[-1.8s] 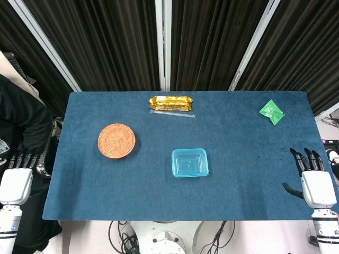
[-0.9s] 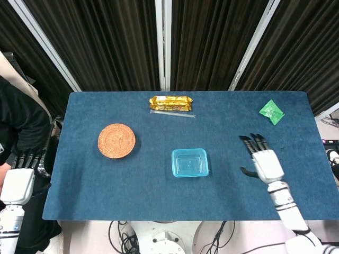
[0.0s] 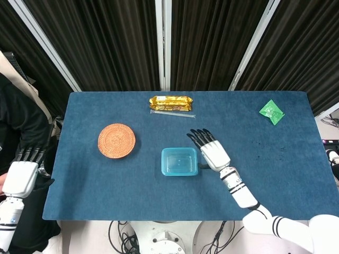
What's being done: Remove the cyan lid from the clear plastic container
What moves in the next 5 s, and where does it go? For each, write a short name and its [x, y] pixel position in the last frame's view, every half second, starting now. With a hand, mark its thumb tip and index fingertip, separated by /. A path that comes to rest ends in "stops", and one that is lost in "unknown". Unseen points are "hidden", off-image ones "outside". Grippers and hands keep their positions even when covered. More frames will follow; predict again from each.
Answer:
cyan lid: [180, 161] [174, 162] stops
clear plastic container: [180, 162] [174, 162] stops
left robot hand: [54, 180]/[46, 149] [90, 173]/[100, 139] [137, 182]/[157, 149] [149, 179]/[168, 147] [161, 177]/[177, 145] [166, 177]/[180, 146] [169, 178]/[181, 147] [169, 178]/[181, 148] [169, 178]/[181, 148] stops
right robot hand: [198, 165]/[186, 134] [201, 164]/[189, 134] [233, 166]/[222, 135] [228, 168]/[217, 137] [224, 170]/[213, 139] [218, 171]/[204, 142] [204, 175]/[190, 147] [195, 177]/[180, 151] [191, 178]/[174, 155] [189, 178]/[170, 157] [187, 177]/[168, 158]

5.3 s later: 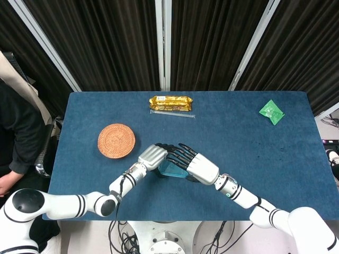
cyan lid: [172, 162] [173, 161] [173, 160] [173, 160] [173, 159] [173, 158] [175, 156] [182, 145] [202, 135] [210, 143] [211, 146]
left robot hand: [165, 177]/[178, 148] [165, 177]/[178, 147] [165, 176]/[178, 146] [165, 176]/[178, 146] [165, 177]/[179, 146] [162, 177]/[178, 145] [156, 173]/[171, 140] [144, 164]/[154, 130] [118, 159]/[122, 124] [88, 162]/[84, 126] [45, 176]/[36, 138]
right robot hand: [185, 177]/[166, 158] [185, 175]/[168, 155] [185, 174]/[168, 153] [184, 173]/[169, 152] [183, 169]/[172, 151] [183, 161]/[175, 149] [186, 158]/[179, 146] [198, 147]/[192, 135] [216, 134]/[211, 121] [231, 154]/[224, 128] [265, 167]/[269, 134]

